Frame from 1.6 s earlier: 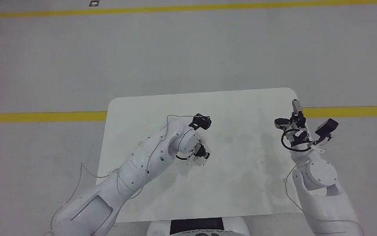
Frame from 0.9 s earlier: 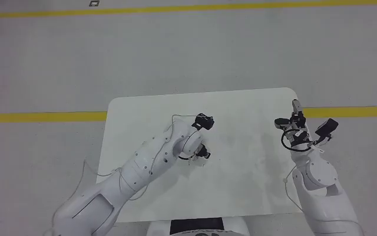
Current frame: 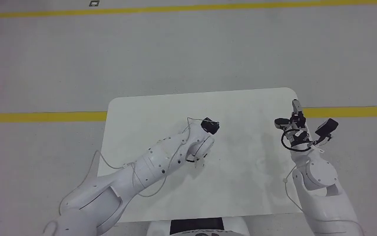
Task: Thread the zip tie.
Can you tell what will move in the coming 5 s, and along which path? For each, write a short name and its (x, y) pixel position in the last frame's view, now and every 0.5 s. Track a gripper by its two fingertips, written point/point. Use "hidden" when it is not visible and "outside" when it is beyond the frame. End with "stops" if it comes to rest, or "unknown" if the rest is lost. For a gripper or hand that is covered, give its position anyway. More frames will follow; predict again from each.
robot's left gripper: (198, 150)/(198, 151) (194, 152)/(198, 155) (193, 151)/(195, 153) (194, 152)/(196, 153) (194, 153)/(196, 154) (197, 150)/(197, 150) (195, 151)/(195, 152) (196, 147)/(196, 148) (199, 147)/(199, 147) (193, 142)/(204, 151) (195, 146)/(201, 151)

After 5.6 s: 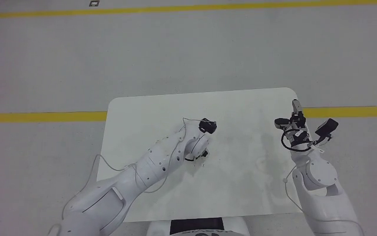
black zip tie: hidden hidden hidden hidden hidden hidden hidden hidden (193, 142) (181, 143) (180, 142)
robot's left gripper: (194, 147)/(204, 154) (196, 148)/(200, 151) (197, 149)/(203, 153) (198, 149)/(200, 150) (194, 150)/(197, 152) (194, 151)/(196, 152) (195, 148)/(196, 149) (197, 146)/(197, 146) (190, 140)/(191, 141) (181, 144)/(181, 144) (182, 141)/(182, 141)

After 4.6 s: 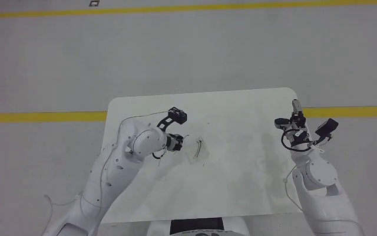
black zip tie: (180, 143) (180, 142) (178, 140) (175, 137) (171, 135) (166, 137) stops
robot's left gripper: (181, 143)/(181, 143) (182, 141)/(182, 141) (175, 135)/(176, 135) (176, 137)/(176, 138) (174, 134)/(174, 134) (168, 136)/(168, 136) stops
robot's right gripper: (297, 99)/(279, 119) (297, 99)/(279, 119) (297, 99)/(279, 119) (297, 99)/(279, 119) (273, 95)/(262, 116) (219, 109)/(224, 126) (206, 117)/(211, 136) (192, 124)/(200, 144) (188, 129)/(193, 153) (186, 132)/(193, 156) (186, 125)/(188, 149)

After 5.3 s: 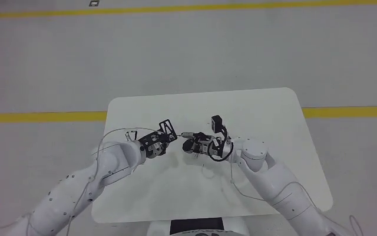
black zip tie: (168, 138) (168, 138) (168, 138) (168, 138) (170, 137) (178, 133) (187, 126) (190, 120) (186, 124) (180, 133) (174, 142)
robot's left gripper: (170, 137)/(170, 137) (170, 137)/(170, 137) (170, 137)/(170, 137) (170, 137)/(170, 137) (170, 137)/(170, 137) (161, 123)/(175, 153) (150, 120)/(171, 141) (147, 122)/(167, 135) (152, 132)/(156, 127) (156, 139)/(149, 129) (155, 146)/(144, 135)
robot's right gripper: (182, 132)/(184, 146) (180, 132)/(181, 141) (178, 132)/(179, 137) (179, 134)/(179, 135) (179, 135)/(179, 135) (183, 134)/(183, 135) (194, 125)/(194, 125) (197, 121)/(197, 121) (194, 126)/(194, 126) (191, 134)/(191, 134) (188, 140)/(188, 140)

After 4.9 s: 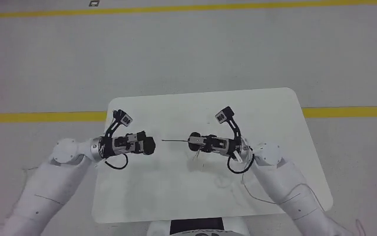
black zip tie: (176, 140) (168, 150) (164, 155) (163, 156) (161, 157) (161, 155) (162, 155) (162, 154) (162, 155) (160, 158) (160, 158)
robot's left gripper: (155, 146)/(144, 135) (161, 155)/(145, 143) (168, 161)/(153, 149) (169, 162)/(156, 151) (171, 164)/(158, 152) (171, 163)/(157, 152) (172, 167)/(157, 155) (173, 167)/(161, 156) (170, 168)/(154, 155) (169, 166)/(151, 151) (171, 167)/(154, 151)
robot's right gripper: (188, 140)/(188, 140) (181, 149)/(180, 149) (176, 152)/(176, 153) (175, 155)/(174, 155) (173, 156)/(173, 156) (173, 154)/(173, 154) (176, 152)/(175, 152) (175, 151)/(175, 151) (175, 153)/(175, 153) (174, 157)/(174, 157) (171, 158)/(171, 158)

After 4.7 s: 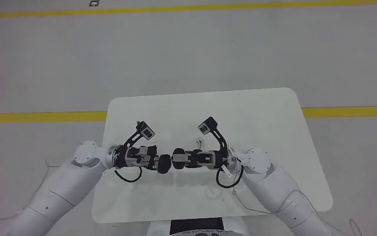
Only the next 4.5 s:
robot's left gripper: (171, 166)/(154, 149) (171, 168)/(154, 152) (172, 169)/(155, 154) (173, 166)/(163, 156) (172, 164)/(167, 158) (173, 164)/(170, 160) (172, 164)/(171, 161) stops

